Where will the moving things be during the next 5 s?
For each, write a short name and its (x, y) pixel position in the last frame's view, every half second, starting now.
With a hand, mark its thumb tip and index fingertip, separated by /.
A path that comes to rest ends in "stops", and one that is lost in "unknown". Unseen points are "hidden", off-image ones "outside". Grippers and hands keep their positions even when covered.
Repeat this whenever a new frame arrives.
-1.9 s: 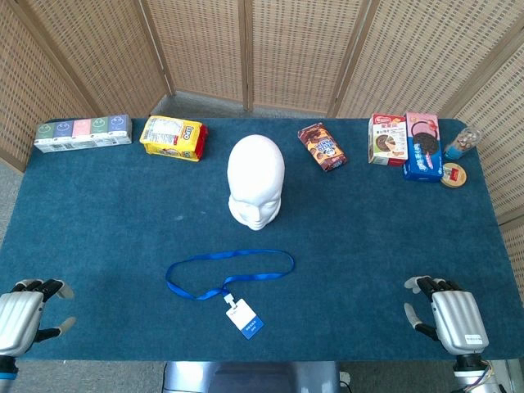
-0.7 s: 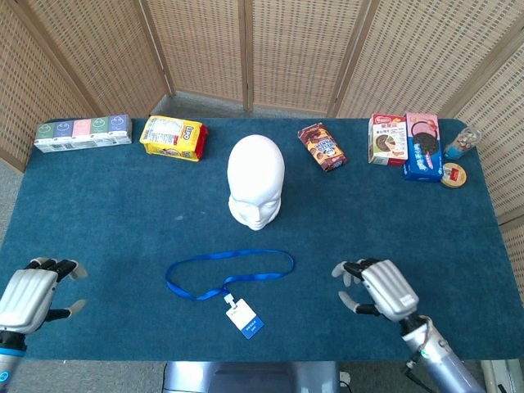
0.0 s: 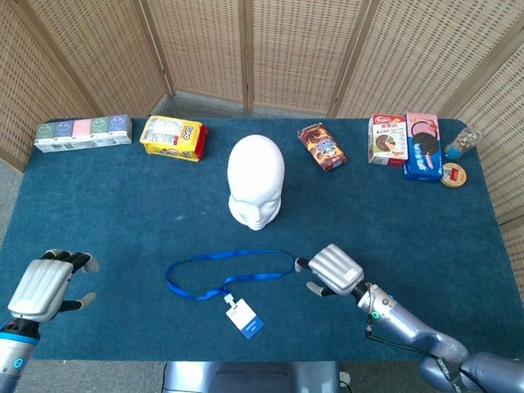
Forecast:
blue lanyard with ID badge: (230, 287) (230, 287) (230, 287) (230, 287) (230, 287) (230, 287) (230, 287) (229, 286) (229, 286) (232, 286) (242, 284)
left robot hand: (95, 295)/(97, 269) (96, 295)/(98, 270) (96, 296)/(98, 269) (96, 296)/(99, 270) (97, 296)/(100, 269) (96, 296)/(99, 268) (96, 296)/(99, 268) (95, 296)/(99, 267) (94, 296)/(99, 266) (111, 290)/(121, 262) (144, 287)/(158, 264)
right robot hand: (308, 284)/(297, 269) (297, 279)/(287, 266) (295, 271)/(284, 261) (293, 270)/(281, 260) (294, 270)/(283, 262) (292, 270)/(282, 262) (289, 269)/(281, 262) (288, 268)/(281, 262) (287, 267)/(281, 261) (296, 265)/(289, 259) (312, 263)/(307, 256)

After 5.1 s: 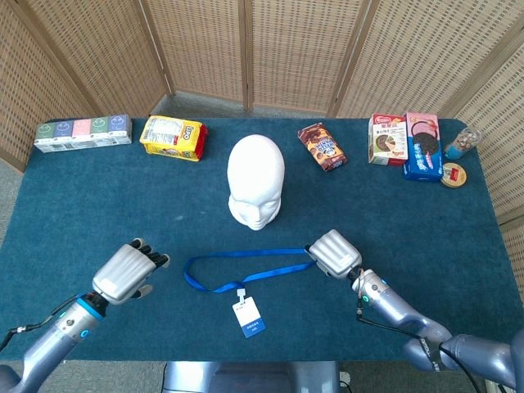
blue lanyard with ID badge: (245, 284) (252, 283) (253, 283) (255, 283) (255, 283) (255, 283) (255, 283) (256, 283) (256, 282) (254, 280) (252, 277)
left robot hand: (151, 287)/(166, 265) (173, 279)/(191, 263) (194, 273)/(209, 264) (203, 274)/(217, 265) (205, 274)/(219, 266) (206, 274)/(219, 266) (208, 273)/(217, 265) (207, 271)/(213, 264) (205, 270)/(210, 263) (201, 267)/(207, 259) (198, 258)/(204, 252)
right robot hand: (316, 262)/(310, 255) (325, 262)/(319, 255) (326, 261)/(320, 254) (327, 260)/(322, 253) (327, 260)/(322, 253) (328, 259)/(322, 253) (328, 259)/(323, 252) (329, 259)/(323, 252) (328, 260)/(322, 253) (324, 259)/(320, 253) (321, 257)/(317, 251)

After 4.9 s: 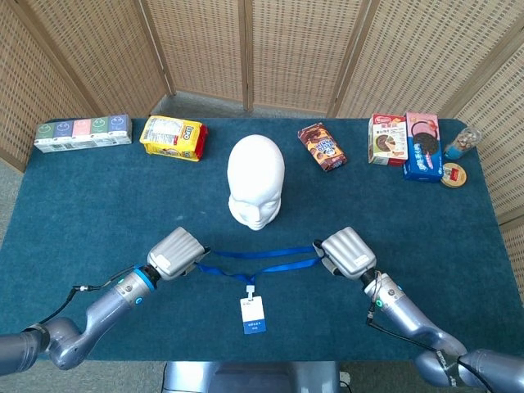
blue lanyard with ID badge: (253, 278) (251, 273) (248, 246) (245, 220) (245, 199) (252, 192) (264, 190) (271, 191) (267, 184) (258, 180) (255, 176)
left robot hand: (199, 260)/(206, 254) (193, 250)/(199, 242) (185, 231)/(190, 224) (176, 211)/(178, 204) (171, 189)/(172, 183) (176, 186)/(176, 180) (183, 192)/(183, 187) (190, 196)/(191, 191) (185, 186)/(186, 180) (181, 178)/(182, 172) (179, 174)/(179, 168)
right robot hand: (322, 258)/(318, 251) (317, 255)/(314, 248) (317, 239)/(315, 232) (321, 220)/(319, 213) (329, 196)/(328, 190) (339, 182)/(338, 175) (353, 175)/(352, 169) (360, 172)/(359, 166) (358, 165)/(357, 158) (347, 158)/(346, 152) (345, 153)/(344, 147)

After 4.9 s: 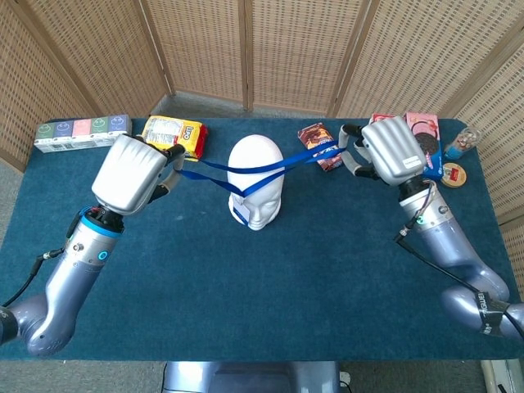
blue lanyard with ID badge: (254, 175) (261, 179) (269, 182) (270, 181) (264, 175) (260, 170) (256, 167) (253, 164) (250, 162) stops
left robot hand: (178, 172)/(178, 166) (182, 183)/(183, 177) (187, 192)/(187, 186) (186, 191)/(187, 185) (183, 180)/(184, 174) (183, 168)/(184, 162) (182, 163)/(184, 156) (177, 160)/(179, 154) (170, 159)/(172, 153) (168, 161)/(172, 154) (174, 161)/(178, 153)
right robot hand: (342, 152)/(341, 147) (354, 154)/(354, 148) (364, 156)/(364, 149) (364, 152)/(363, 146) (355, 143)/(354, 137) (345, 136)/(345, 130) (336, 130)/(335, 124) (331, 126)/(330, 121) (329, 126)/(328, 120) (325, 130)/(324, 124) (318, 134)/(315, 128)

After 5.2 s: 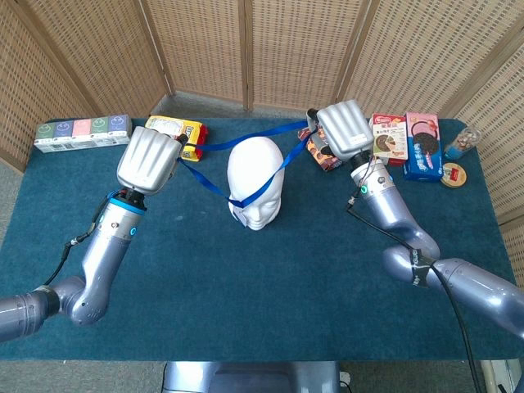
blue lanyard with ID badge: (247, 164) (251, 165) (254, 169) (255, 171) (255, 172) (254, 173) (250, 187) (241, 219) (239, 226) stops
left robot hand: (177, 160)/(182, 152) (186, 161)/(192, 152) (196, 168)/(203, 157) (196, 178)/(203, 160) (199, 182)/(201, 155) (201, 186)/(199, 151) (201, 187)/(197, 151) (200, 187)/(193, 149) (184, 192)/(171, 159) (150, 213)/(134, 188) (111, 259)/(96, 233)
right robot hand: (314, 135)/(311, 129) (313, 136)/(310, 129) (316, 139)/(314, 132) (323, 144)/(320, 134) (324, 152)/(320, 134) (323, 158)/(319, 134) (320, 158)/(319, 131) (320, 155)/(320, 126) (332, 153)/(335, 127) (362, 180)/(369, 159) (396, 228)/(406, 208)

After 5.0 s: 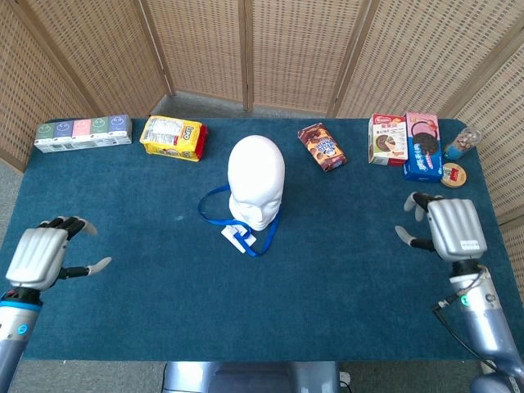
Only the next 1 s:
left robot hand: (111, 259)/(96, 233) (81, 294)/(65, 269) (68, 318)/(51, 293)
right robot hand: (396, 228)/(406, 208) (426, 260)/(438, 243) (436, 283)/(449, 267)

